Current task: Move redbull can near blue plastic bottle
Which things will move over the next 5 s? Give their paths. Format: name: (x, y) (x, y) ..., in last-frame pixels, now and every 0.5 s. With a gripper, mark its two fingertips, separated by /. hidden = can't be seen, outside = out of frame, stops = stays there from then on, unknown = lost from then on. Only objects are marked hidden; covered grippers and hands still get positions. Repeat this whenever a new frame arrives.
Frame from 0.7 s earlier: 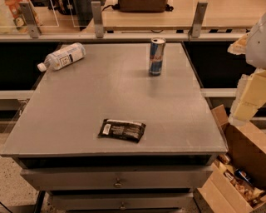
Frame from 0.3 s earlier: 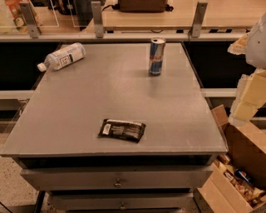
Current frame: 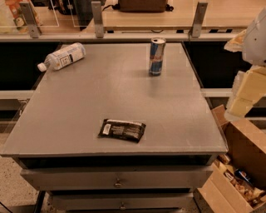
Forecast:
Red Bull can: (156, 57) (156, 57) (156, 57) (156, 57) (156, 57) (156, 57) (156, 57) (153, 56) (146, 50) (129, 42) (116, 41)
robot gripper: (231, 119)/(229, 105) (208, 97)/(208, 83) (188, 77)/(191, 62) (177, 68)/(179, 55) (165, 65)/(168, 50) (153, 66)/(157, 48) (145, 64)/(150, 49) (142, 59)/(146, 48) (133, 50)/(138, 41) (115, 40)/(120, 32) (101, 38)/(108, 30)

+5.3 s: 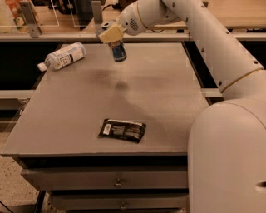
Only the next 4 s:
Red Bull can: (115, 42) (104, 47) (94, 52) (87, 53) (81, 54) (78, 53) (76, 53) stops
robot gripper: (100, 38)/(106, 31) (90, 42)/(96, 35) (81, 47)/(86, 40) (73, 48)/(80, 41) (66, 47)/(73, 41) (62, 46)/(70, 40) (60, 46)/(68, 40) (58, 50)/(67, 40) (53, 58)/(66, 40)

